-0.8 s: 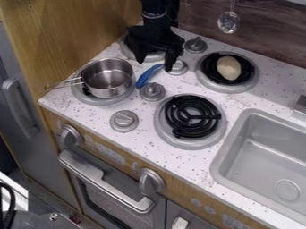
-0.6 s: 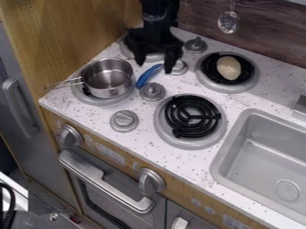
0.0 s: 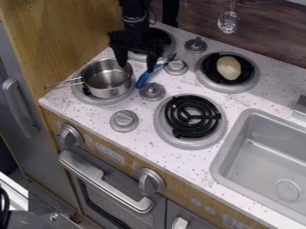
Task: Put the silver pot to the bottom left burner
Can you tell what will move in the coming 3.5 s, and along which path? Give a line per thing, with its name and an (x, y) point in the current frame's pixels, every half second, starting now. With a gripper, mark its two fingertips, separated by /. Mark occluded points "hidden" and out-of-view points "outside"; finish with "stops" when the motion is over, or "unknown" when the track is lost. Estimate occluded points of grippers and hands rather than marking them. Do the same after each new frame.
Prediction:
silver pot: (107, 79) (107, 79) (106, 79) (119, 80) (152, 94) (174, 108) (186, 110) (192, 114)
black robot gripper: (122, 67)/(150, 72) (113, 77)/(138, 82) (118, 85)/(130, 89) (138, 84)/(144, 87) (174, 99)/(178, 103) (197, 117)/(203, 120) (210, 121)/(216, 125) (212, 124)/(225, 135)

